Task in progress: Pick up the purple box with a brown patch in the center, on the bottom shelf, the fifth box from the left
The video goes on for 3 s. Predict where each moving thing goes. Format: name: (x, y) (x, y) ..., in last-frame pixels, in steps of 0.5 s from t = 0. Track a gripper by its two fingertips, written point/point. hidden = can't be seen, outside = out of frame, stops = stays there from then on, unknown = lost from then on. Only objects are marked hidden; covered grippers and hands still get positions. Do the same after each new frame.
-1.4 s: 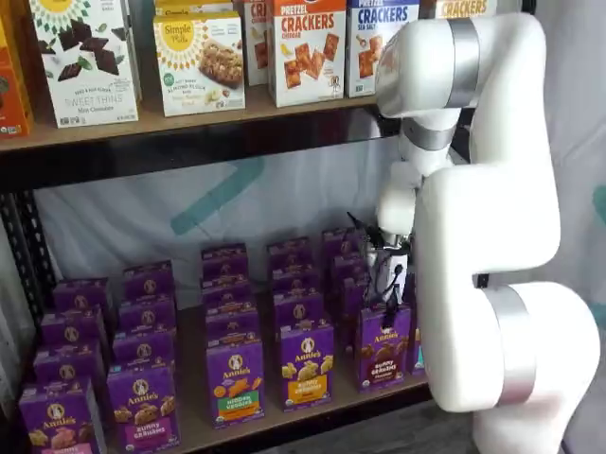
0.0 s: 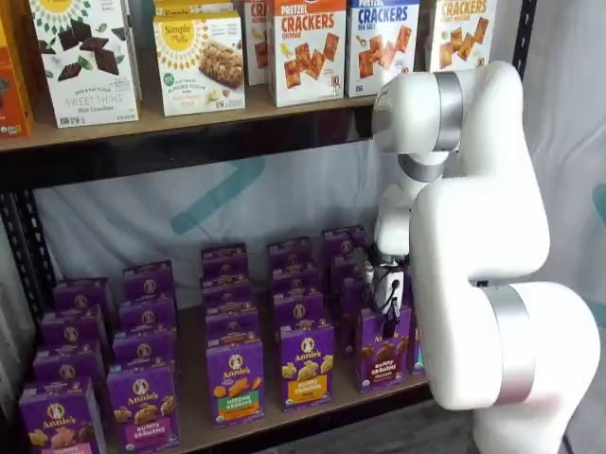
robot gripper: (388, 337)/(378, 317) (387, 338)/(378, 320) (385, 340)/(378, 324) (383, 341)/(379, 327) stops

